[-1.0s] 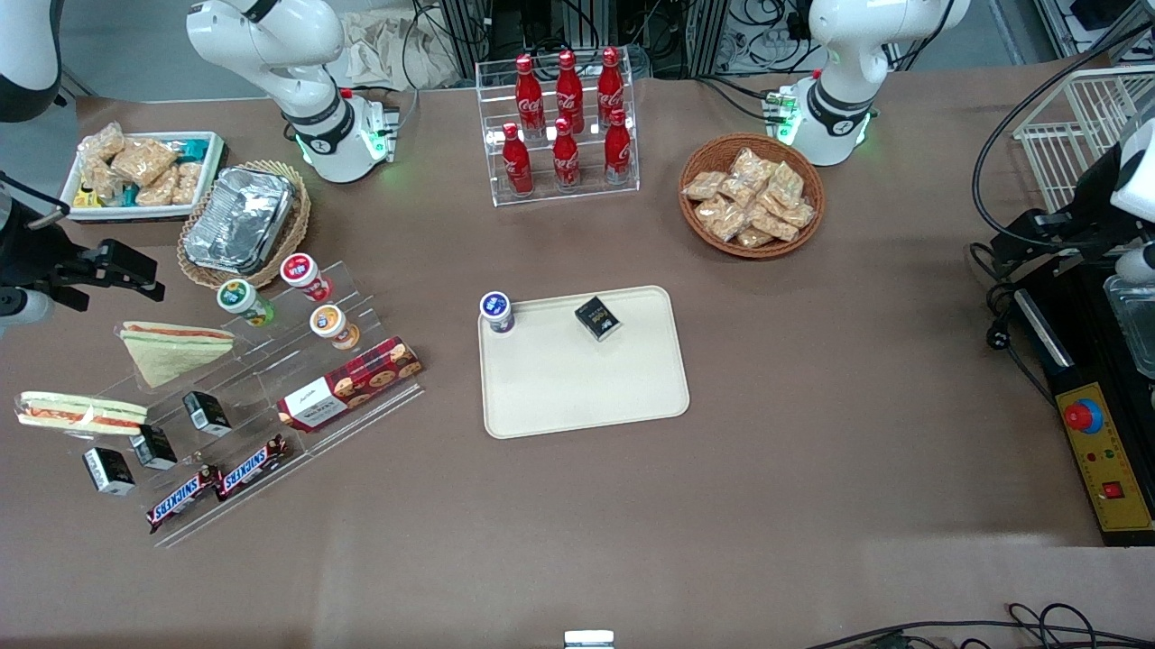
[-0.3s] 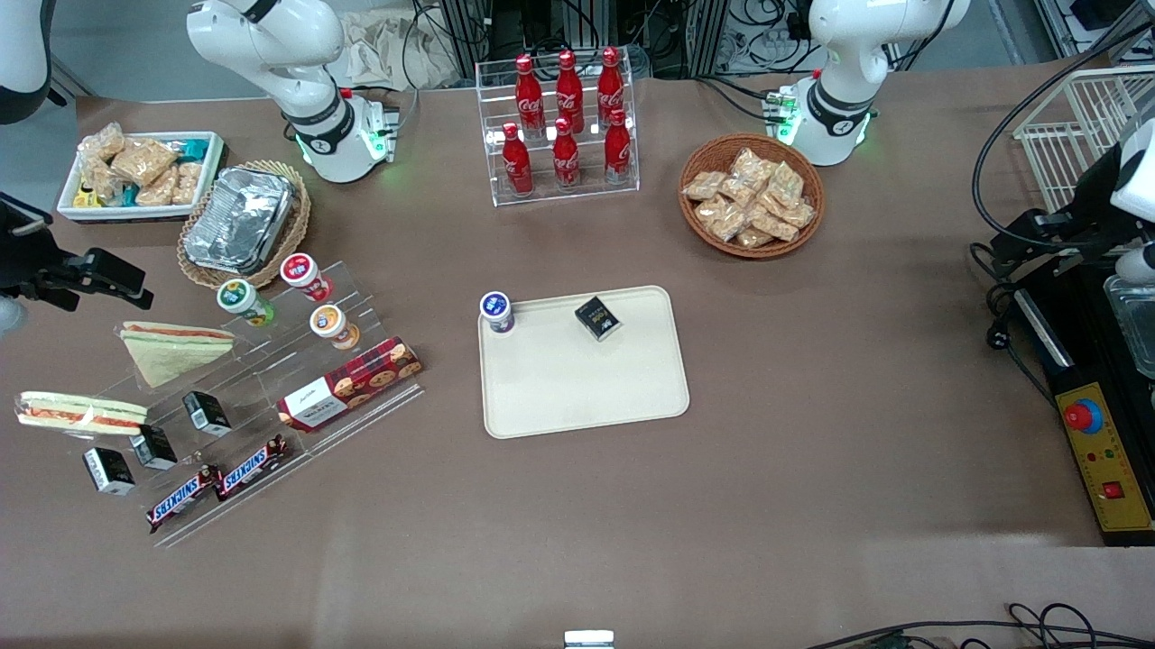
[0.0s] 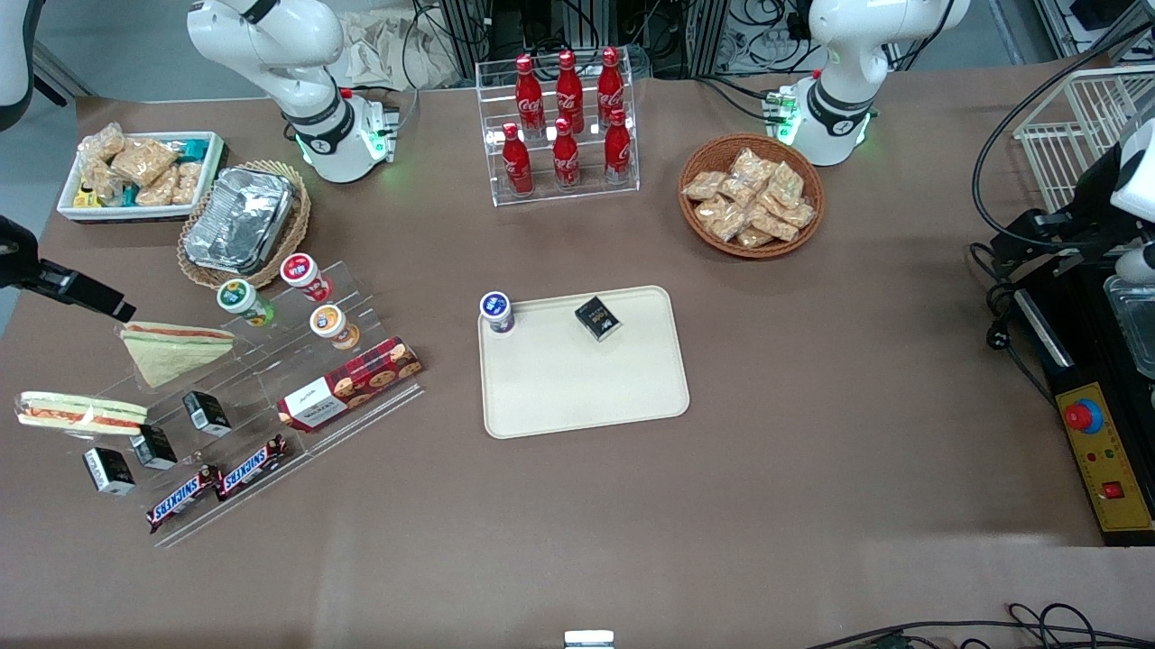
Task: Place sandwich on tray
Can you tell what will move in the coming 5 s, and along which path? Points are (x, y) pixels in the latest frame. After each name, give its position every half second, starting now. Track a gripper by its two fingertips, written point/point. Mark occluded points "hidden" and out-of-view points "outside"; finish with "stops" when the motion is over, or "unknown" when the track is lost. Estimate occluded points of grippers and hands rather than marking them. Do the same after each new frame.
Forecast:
wrapped triangular sandwich: (81, 415) (81, 415) (81, 415) (81, 415) (80, 416) (72, 424) (67, 420) (100, 375) (266, 332) (393, 323) (491, 350)
black gripper: (134, 317)/(126, 303) (87, 350)/(95, 341) (40, 396)/(49, 330) (49, 417)/(67, 354) (57, 435)/(82, 377) (52, 441)/(71, 390) (53, 434)/(61, 394) (98, 387)/(87, 365) (273, 346)/(265, 324) (404, 345)/(407, 308) (513, 355)/(516, 319)

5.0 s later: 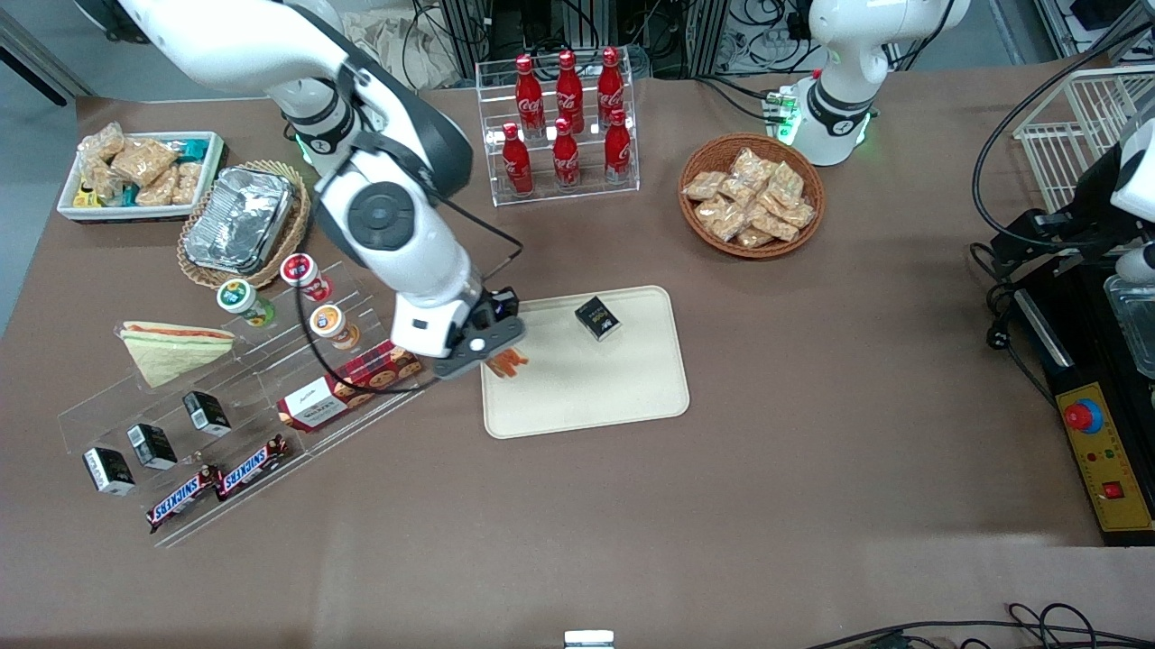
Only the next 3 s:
wrapped triangular sandwich: (487, 348) (540, 384) (573, 391) (575, 403) stops
black gripper: (511, 352)/(512, 315) (547, 395)/(559, 360) (579, 402)/(591, 369) (581, 418)/(602, 377) (558, 425)/(580, 376) (527, 429)/(547, 372) (426, 411)/(435, 366)

